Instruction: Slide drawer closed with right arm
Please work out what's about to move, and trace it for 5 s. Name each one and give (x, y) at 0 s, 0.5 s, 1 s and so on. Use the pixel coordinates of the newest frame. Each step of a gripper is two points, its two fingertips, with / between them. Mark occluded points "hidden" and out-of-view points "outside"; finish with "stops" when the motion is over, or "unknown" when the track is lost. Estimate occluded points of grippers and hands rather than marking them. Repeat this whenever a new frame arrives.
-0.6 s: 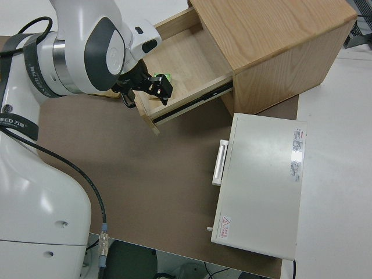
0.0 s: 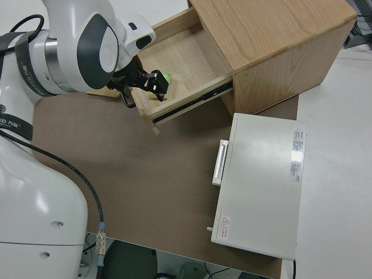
robot's right gripper: (162, 99)/(132, 96) (164, 98)/(133, 95) (161, 94)/(130, 91) (160, 93)/(130, 90) (159, 93)/(128, 90) (152, 93)/(122, 92) (146, 98)/(128, 98) (132, 108)/(131, 108) (115, 114)/(115, 114) (100, 117)/(100, 117) (104, 115)/(104, 115)

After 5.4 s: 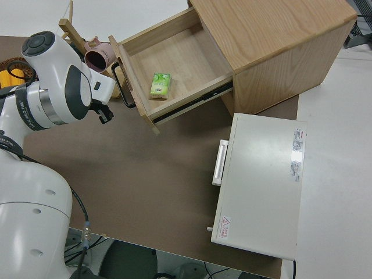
wooden drawer with black handle: (173, 68) (173, 68) (173, 68) (178, 66) (185, 62) (201, 54) (223, 43) (235, 37) (246, 31) stops
small green carton: (160, 86) (160, 86) (160, 86) (165, 84) (173, 80) (189, 72) (213, 60) hidden hidden hidden hidden
robot's right gripper: (111, 117)/(111, 117) (115, 114)/(115, 114) (124, 109)/(124, 108) (127, 105)/(127, 105) (133, 98)/(132, 98) (153, 91)/(153, 91) (179, 84)/(179, 84) (203, 78)/(203, 77) (210, 77)/(209, 76) (207, 75)/(206, 74) (186, 79)/(170, 71)

